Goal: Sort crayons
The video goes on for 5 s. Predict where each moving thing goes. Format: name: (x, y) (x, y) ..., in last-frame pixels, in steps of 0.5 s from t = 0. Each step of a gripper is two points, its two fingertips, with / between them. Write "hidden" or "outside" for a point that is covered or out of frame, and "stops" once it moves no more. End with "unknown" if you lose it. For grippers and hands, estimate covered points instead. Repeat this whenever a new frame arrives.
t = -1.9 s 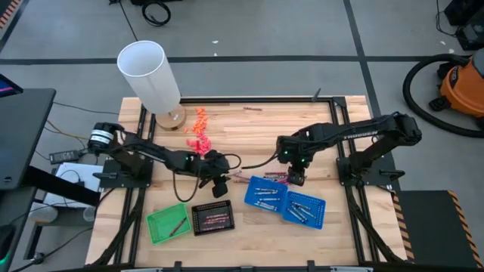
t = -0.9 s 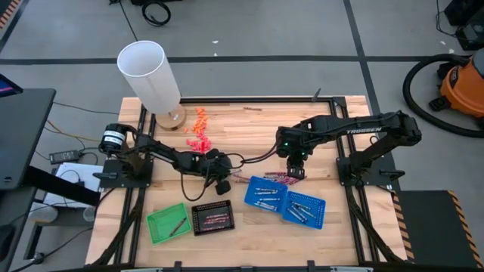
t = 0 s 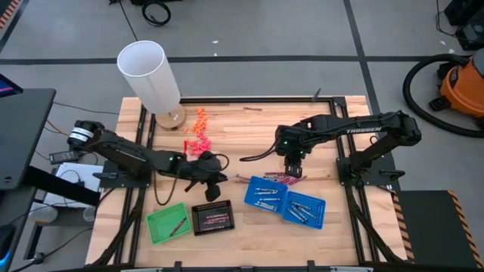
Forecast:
pink crayon: (231, 178) (221, 198) (216, 213) stops
pink crayon: (242, 178) (242, 178) (242, 178) hidden hidden hidden (242, 178) (242, 178) (244, 177) (246, 167) (249, 159)
robot's left gripper: (227, 178)/(227, 178) (217, 199)/(217, 199) (217, 203)/(217, 203) (239, 192)/(239, 192) (264, 187)/(264, 188) (249, 177)/(248, 185) (242, 169)/(242, 177) (239, 171)/(239, 178) (238, 175)/(238, 177) (240, 166)/(240, 166) (240, 158)/(240, 158)
robot's right gripper: (285, 165)/(286, 160) (275, 163)/(275, 157) (273, 163)/(274, 157) (294, 153)/(296, 148) (298, 146)/(300, 140) (294, 139)/(297, 134) (289, 140)/(291, 135) (288, 140)/(290, 135) (288, 142)/(290, 136) (288, 140)/(291, 135) (288, 138)/(291, 133)

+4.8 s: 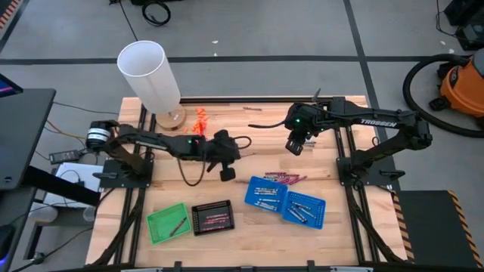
pink crayon: (247, 156) (251, 165) (253, 169) (254, 171) (254, 172) (242, 182) (220, 204) (216, 211) stops
robot's left gripper: (240, 157)/(240, 157) (243, 167)/(243, 167) (244, 171)/(244, 172) (245, 173)/(245, 173) (245, 173)/(245, 173) (244, 176)/(244, 176) (210, 213)/(210, 214) (210, 216)/(210, 216) (217, 209)/(218, 215) (235, 188)/(236, 194) (240, 180)/(240, 187)
robot's right gripper: (289, 139)/(291, 134) (283, 137)/(286, 132) (289, 142)/(292, 137) (288, 143)/(291, 139) (288, 145)/(291, 140) (288, 146)/(291, 141) (287, 148)/(290, 143) (283, 147)/(286, 142) stops

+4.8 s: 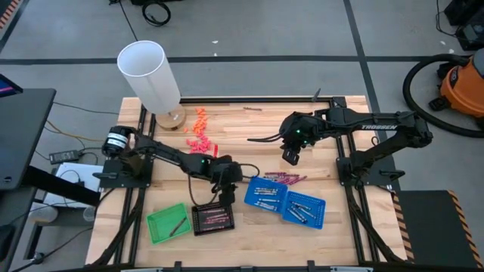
pink crayon: (243, 182) (243, 182) (243, 182) (242, 181) (238, 177) (229, 191) (218, 211) (214, 215) stops
robot's left gripper: (237, 181)/(237, 187) (241, 177)/(241, 183) (239, 182)/(239, 184) (236, 182)/(236, 183) (232, 175)/(233, 176) (217, 209)/(217, 209) (212, 216)/(212, 216) (213, 212)/(214, 215) (216, 208)/(217, 214) (221, 185)/(224, 190) (221, 179)/(224, 184)
robot's right gripper: (281, 147)/(283, 142) (281, 147)/(283, 142) (281, 148)/(283, 142) (281, 148)/(283, 142) (279, 144)/(281, 139) (276, 142)/(279, 137) (282, 145)/(284, 140) (289, 147)/(290, 142) (278, 169)/(277, 164) (272, 175)/(272, 169) (272, 173)/(272, 168)

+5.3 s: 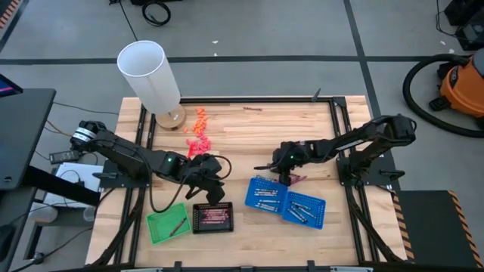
red crayon: hidden hidden hidden hidden (265, 155) (258, 147) (250, 139) (250, 139) (246, 143) (228, 155) hidden
robot's left gripper: (221, 179)/(224, 184) (221, 179)/(224, 184) (221, 179)/(223, 184) (221, 179)/(223, 184) (228, 170)/(231, 175) (248, 146)/(251, 151) (258, 145)/(260, 150) (259, 141)/(260, 144) (257, 146)/(258, 147) (227, 163)/(227, 164) (199, 187)/(199, 188)
robot's right gripper: (271, 170)/(271, 164) (274, 163)/(275, 158) (276, 162)/(277, 157) (277, 161)/(277, 160) (261, 149)/(261, 147) (249, 137)/(249, 136) (249, 137)/(249, 135) (249, 138)/(249, 137) (251, 141)/(251, 135) (260, 140)/(261, 133) (258, 142)/(260, 135)

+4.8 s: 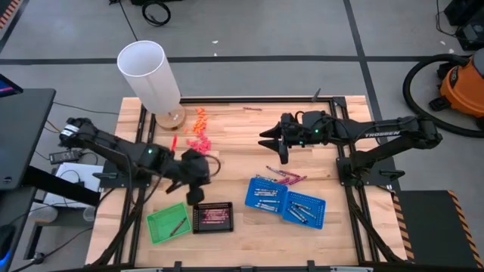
magenta crayon: (290, 174) (290, 174) (290, 174) (290, 174) (290, 174) (290, 174) (290, 174) (290, 174) (290, 174) (293, 170) (301, 159)
robot's left gripper: (210, 180)/(211, 181) (190, 197)/(190, 198) (176, 216)/(176, 217) (164, 226)/(164, 227) (160, 229)/(163, 235) (175, 216)/(177, 221) (192, 198)/(195, 202) (193, 197)/(195, 201) (186, 202)/(188, 206) (185, 204)/(187, 208) (184, 206)/(186, 210)
robot's right gripper: (258, 141)/(260, 135) (258, 142)/(260, 135) (258, 141)/(260, 135) (259, 141)/(260, 134) (259, 141)/(261, 134) (270, 154)/(272, 147) (273, 165)/(275, 158) (271, 170)/(272, 163) (272, 172)/(273, 166) (269, 169)/(269, 168) (264, 169)/(265, 168)

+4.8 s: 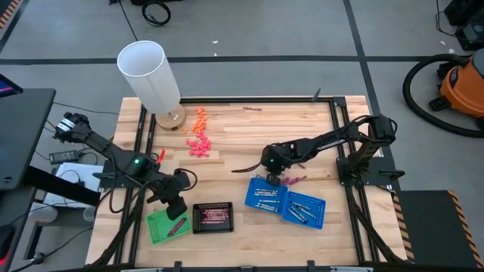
magenta crayon: (298, 164) (306, 153) (306, 150) stops
robot's left gripper: (184, 206)/(186, 210) (184, 206)/(186, 210) (186, 207)/(187, 211) (186, 207)/(188, 211) (200, 202)/(201, 206) (207, 202)/(207, 206) (211, 192)/(211, 197) (215, 174)/(217, 179) (217, 168)/(219, 172) stops
robot's right gripper: (267, 170)/(268, 169) (259, 163)/(260, 162) (250, 163)/(250, 162) (243, 181)/(243, 180) (252, 194)/(253, 193) (299, 204)/(299, 202) (303, 207)/(305, 202) (301, 188)/(302, 182) (304, 182)/(304, 177) stops

